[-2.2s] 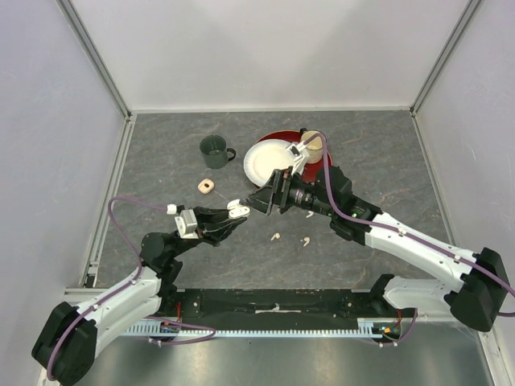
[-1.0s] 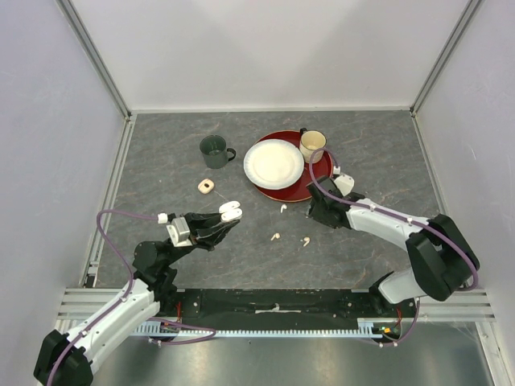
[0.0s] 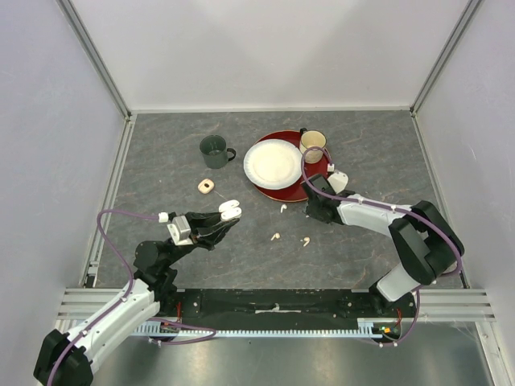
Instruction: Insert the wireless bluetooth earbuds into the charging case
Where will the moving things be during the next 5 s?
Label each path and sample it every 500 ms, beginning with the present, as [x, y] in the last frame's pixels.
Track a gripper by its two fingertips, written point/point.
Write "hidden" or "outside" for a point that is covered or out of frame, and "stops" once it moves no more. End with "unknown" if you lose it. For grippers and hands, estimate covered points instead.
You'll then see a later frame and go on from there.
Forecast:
white earbud: [310, 214] [310, 215] [307, 218] [302, 220] stops
robot's right gripper: [310, 209]/[320, 214] [311, 211]/[316, 212] [306, 215]/[310, 215] [301, 218]/[311, 216] [298, 217]/[310, 218] [304, 216]/[313, 218] [304, 215]/[310, 217] [302, 217]/[306, 217] stops

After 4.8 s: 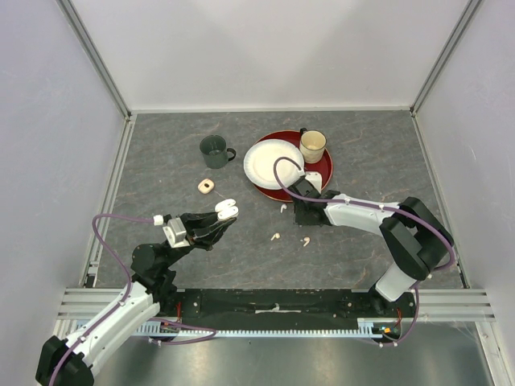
white earbud: [302, 222] [302, 222] [303, 223] hidden hidden hidden [245, 195] hidden hidden hidden hidden
robot's right gripper: [299, 219]/[308, 219] [299, 217]/[307, 218] [300, 218]/[305, 218] [297, 212]/[301, 212] [284, 187]/[288, 187] [262, 185]/[266, 183] [242, 196]/[246, 193] [235, 204]/[238, 201] stops

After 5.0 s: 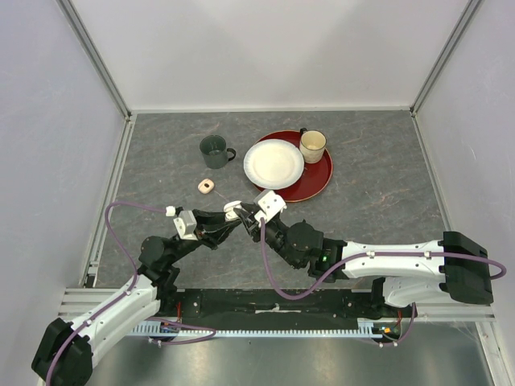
robot's right gripper: [235, 207]/[239, 204] [234, 208]/[238, 205] [234, 208]/[238, 204] [233, 206]/[237, 203] [236, 204]/[240, 200] [237, 204]/[240, 200] [236, 204]/[240, 201] [236, 207]/[240, 203] [236, 209]/[239, 205] [230, 213]/[239, 203] [246, 192]/[276, 177]

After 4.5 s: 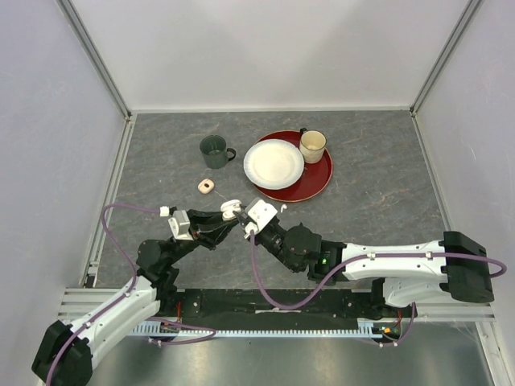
robot's right gripper: [233, 211]/[238, 205] [240, 198]/[269, 180] [295, 179]/[320, 186] [290, 209]/[306, 215] [287, 203]/[303, 208] [286, 196]/[303, 201] [277, 195]/[294, 200] [278, 199]/[291, 203] stops

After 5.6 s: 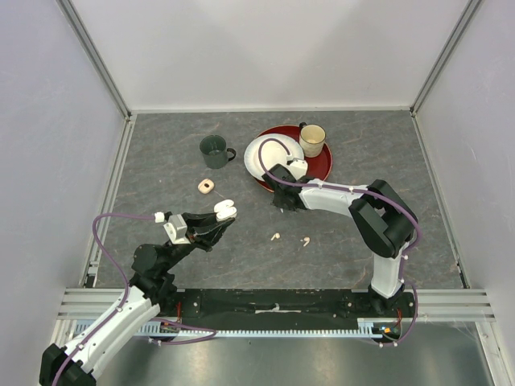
robot's right gripper: [279, 201]/[287, 203] [281, 202]/[286, 203] [282, 206]/[286, 207] stops

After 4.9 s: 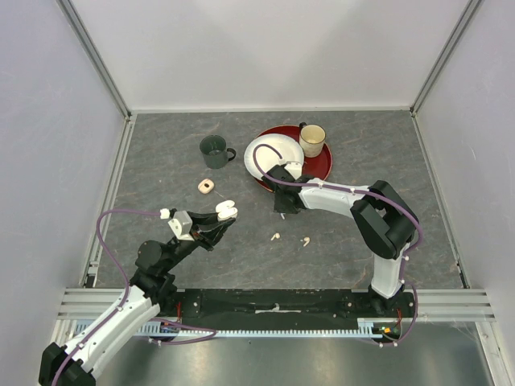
white earbud: [282, 215] [282, 215] [282, 215] [281, 218] [281, 219] [281, 219] hidden hidden [270, 197] [261, 198] [242, 205]
robot's right gripper: [280, 210]/[287, 210] [280, 210]/[287, 210] [281, 210]/[286, 211] [280, 213]/[287, 213] [278, 213]/[288, 214] [279, 214]/[287, 215] [280, 215]/[286, 216] [282, 215]/[285, 215] [275, 192]/[278, 193] [264, 191]/[267, 190] [243, 202]/[245, 200]

